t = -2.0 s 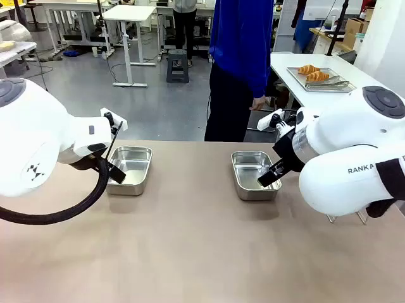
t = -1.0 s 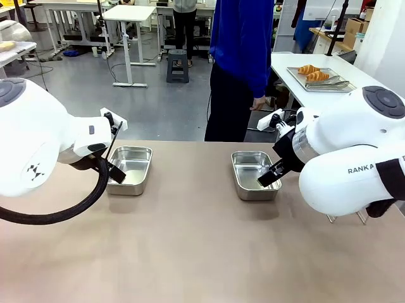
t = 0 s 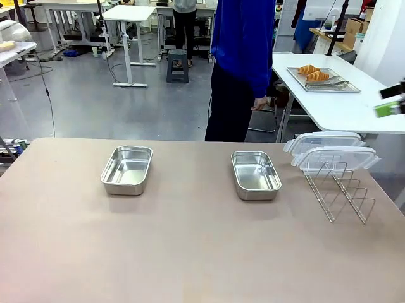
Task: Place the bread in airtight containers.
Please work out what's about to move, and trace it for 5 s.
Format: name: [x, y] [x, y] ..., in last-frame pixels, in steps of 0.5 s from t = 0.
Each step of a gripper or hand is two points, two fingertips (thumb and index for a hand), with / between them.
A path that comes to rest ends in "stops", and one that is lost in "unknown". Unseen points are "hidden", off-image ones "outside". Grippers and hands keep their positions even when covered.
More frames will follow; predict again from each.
perforated metal tray: [321, 80] [321, 80] [321, 80] [321, 80] [321, 80] [315, 74] [308, 69] [298, 63] [266, 63] [227, 68] [202, 78]
metal tongs: [328, 83] [328, 83] [328, 83] [328, 83] [328, 83] [319, 77] [311, 71] [297, 65] [253, 62] [202, 63] [174, 72]
golden croissant: [318, 76] [318, 76] [318, 76] [318, 76] [318, 76] [311, 70] [304, 63] [294, 57] [263, 56] [224, 62] [204, 73]
golden croissant: [308, 69] [308, 69] [308, 69] [308, 69] [308, 69] [303, 64] [299, 58] [292, 52] [274, 53] [248, 60] [234, 73]
hand on the left: [251, 109]/[258, 110] [251, 109]/[258, 110] [251, 109]/[258, 110] [252, 109]/[258, 110] [289, 82]/[286, 90] [292, 77]/[290, 84] [296, 72]/[293, 79] [288, 67]/[286, 74] [236, 63]/[234, 69] [181, 63]/[178, 68] [155, 69]/[151, 74]
hand on the right: outside outside outside outside outside outside outside [289, 47]/[293, 48] [279, 49]/[284, 52] [261, 59]/[266, 62] [252, 73]/[255, 77]
robot's right gripper: [383, 96]/[378, 111] outside outside stops

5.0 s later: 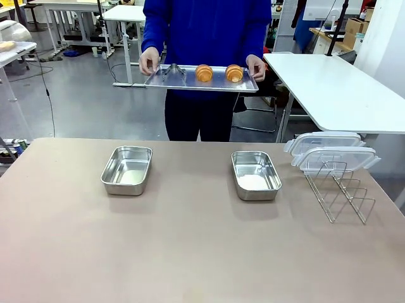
perforated metal tray: [202, 78] [189, 85] [183, 92] [185, 91] [188, 91] [191, 91] [194, 90] [196, 89] [198, 88] stops
metal tongs: [174, 72] [160, 78] [152, 85] [153, 85] [157, 84] [161, 84] [164, 83] [167, 82] [168, 82] stops
golden croissant: [204, 73] [192, 80] [186, 86] [188, 85] [192, 85] [195, 85] [197, 84] [199, 83] stops
golden croissant: [234, 73] [224, 80] [220, 86] [221, 85] [226, 85] [229, 85] [230, 85] [231, 84] stops
hand on the left: [155, 69]/[151, 74] [140, 74]/[135, 79] [132, 81]/[126, 86] [132, 82]/[127, 87] [138, 81]/[132, 86] [140, 80]/[135, 85] [143, 79]/[138, 84] [145, 78]/[140, 83] stops
hand on the right: [252, 73]/[255, 77] [243, 81]/[246, 84] [239, 86]/[242, 89] [241, 85]/[244, 88] [245, 85]/[248, 88] [248, 85]/[250, 88] [249, 85]/[252, 88] [250, 84]/[253, 87] stops
robot's left gripper: outside outside outside outside outside [61, 103]/[41, 96] [66, 117]/[40, 110] [73, 119]/[48, 112] [96, 132]/[70, 128] [103, 143]/[78, 140] [110, 155]/[85, 152]
robot's right gripper: outside outside outside outside [399, 86]/[397, 96] [328, 94]/[305, 100] [316, 117]/[289, 118] [313, 115]/[286, 116] [293, 137]/[265, 137] [290, 151]/[263, 151] [287, 162]/[261, 163]

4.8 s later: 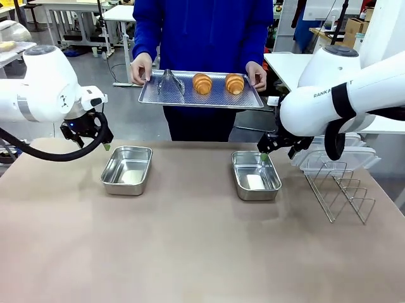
stainless steel container: [127, 170] [127, 170] [127, 170] [127, 170] [127, 170] [126, 170] [123, 168] [121, 167] [122, 151] [123, 133] [125, 118]
stainless steel container: [256, 175] [256, 175] [256, 175] [256, 175] [256, 175] [256, 175] [258, 175] [259, 175] [265, 158] [273, 136] [278, 119]
robot's left gripper: [107, 151]/[83, 148] [113, 157]/[89, 155] [112, 145]/[87, 143] [122, 163]/[97, 161] [120, 168]/[104, 167] [118, 170]/[105, 170] [113, 171]/[112, 171] [111, 168]/[110, 168] [107, 145]/[106, 145] [107, 122]/[106, 122] [114, 118]/[113, 118]
robot's right gripper: [288, 159]/[262, 160] [286, 165]/[261, 166] [287, 167]/[262, 167] [287, 169]/[262, 170] [281, 176]/[265, 177] [278, 176]/[265, 177] [272, 177]/[270, 177] [272, 176]/[271, 176] [274, 153]/[273, 153] [292, 122]/[290, 122] [296, 120]/[295, 120]

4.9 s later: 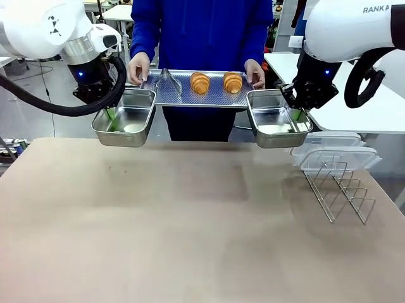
perforated metal tray: [198, 88] [197, 86] [196, 84] [194, 84] [196, 89] [197, 90] [201, 92] [204, 95] [193, 91] [175, 87] [172, 86]
metal tongs: [167, 82] [166, 80] [165, 77] [169, 73] [190, 61] [198, 65] [229, 78] [259, 92] [195, 73] [144, 74] [137, 78]
golden croissant: [200, 83] [199, 80] [198, 78] [196, 79] [197, 81] [206, 78] [238, 99] [271, 120] stops
golden croissant: [232, 82] [231, 80] [230, 77] [229, 77] [229, 79] [231, 80] [233, 80] [236, 80] [226, 80] [208, 78] [204, 77]
hand on the left: [145, 79]/[140, 83] [159, 72]/[146, 79] [174, 65]/[153, 75] [174, 68]/[157, 73] [190, 54]/[178, 61] [195, 55]/[185, 63] [226, 62]/[215, 72] [256, 69]/[246, 81] [195, 61]/[181, 68] [151, 72]/[133, 72] [128, 66]/[117, 68]
hand on the right: [250, 81]/[254, 86] [249, 80]/[253, 84] [248, 78]/[252, 81] [246, 77]/[250, 80] [247, 77]/[251, 80] [249, 77]/[252, 80] [251, 76]/[255, 78] [254, 74]/[258, 76] [243, 76]/[247, 79] [226, 77]/[229, 81] [223, 77]/[226, 81]

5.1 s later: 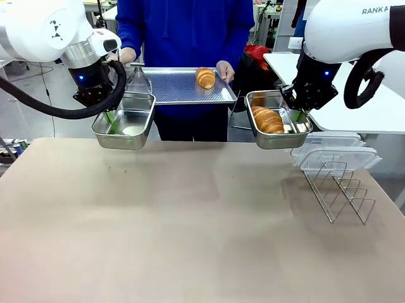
stainless steel container: [278, 119] [277, 122] [259, 142] [247, 157] [243, 167] [244, 171] stops
perforated metal tray: [173, 86] [181, 83] [186, 81] [188, 80] stops
metal tongs: [138, 79] [143, 77] [151, 75] [155, 72] [155, 70] stops
golden croissant: [268, 121] [267, 124] [250, 144] [238, 159] [235, 169] [236, 173] stops
golden croissant: [205, 78] [213, 74] [220, 74] [223, 73] [222, 73] [223, 72] [223, 72] stops
hand on the left: [122, 62]/[114, 66] [125, 72]/[120, 74] [131, 71]/[127, 74] [134, 69]/[130, 71] [135, 67]/[131, 69] [136, 66]/[132, 68] [137, 66]/[133, 68] stops
hand on the right: [224, 78]/[227, 81] [232, 73]/[235, 76] [239, 73]/[243, 77] [241, 74]/[245, 78] [240, 73]/[244, 77] [241, 73]/[244, 77] [242, 73]/[245, 77] stops
robot's right gripper: [296, 120]/[295, 120] [295, 123]/[294, 123] [276, 143]/[275, 143] [260, 160]/[259, 160] [258, 169]/[257, 169] [259, 174]/[258, 174] [271, 172]/[250, 171] [282, 149]/[257, 148] [315, 113]/[286, 116] [355, 106]/[341, 113] [360, 110]/[348, 117]

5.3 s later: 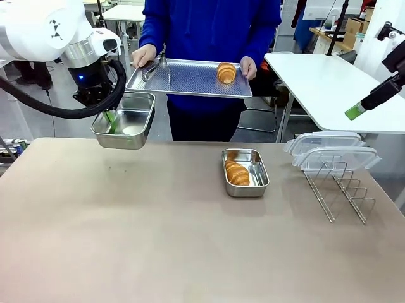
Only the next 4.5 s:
perforated metal tray: [190, 78] [190, 78] [190, 79] [190, 80] [190, 82] [194, 85] [202, 86] [207, 87] [201, 86] [196, 85]
metal tongs: [158, 69] [158, 69] [158, 71] [158, 73] [214, 57] [211, 56] [171, 75] [140, 88] [151, 76] [163, 64]
golden croissant: [227, 73] [227, 73] [226, 73] [225, 73] [223, 74] [220, 67] [172, 92] [133, 113] [133, 117] [132, 120]
hand on the left: [140, 65]/[135, 67] [140, 65]/[136, 67] [156, 68]/[142, 68] [171, 71]/[149, 68] [209, 46]/[199, 57] [208, 45]/[199, 56] [177, 61]/[161, 67] [153, 72]/[132, 75] [160, 65]/[141, 69] [167, 58]/[150, 63]

